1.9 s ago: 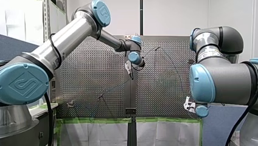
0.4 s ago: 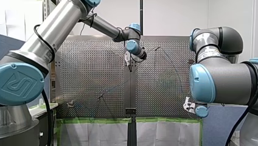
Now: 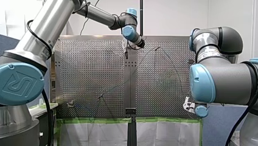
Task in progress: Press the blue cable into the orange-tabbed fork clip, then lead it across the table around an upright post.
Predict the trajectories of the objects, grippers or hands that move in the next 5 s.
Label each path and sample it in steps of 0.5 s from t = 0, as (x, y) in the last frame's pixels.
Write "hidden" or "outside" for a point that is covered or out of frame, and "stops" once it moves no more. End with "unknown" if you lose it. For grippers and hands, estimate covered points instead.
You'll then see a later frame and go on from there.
robot's left gripper: (143, 44) (146, 41) (154, 38) (153, 42) (150, 42) (150, 41) (147, 42) (137, 36) (128, 30) (126, 23) (126, 28)

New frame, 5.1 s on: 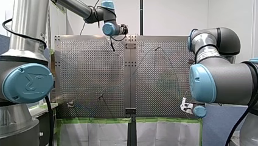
robot's left gripper: (126, 30) (125, 35) (124, 41) (123, 47) (119, 56) (115, 66) (112, 74) (111, 76) stops

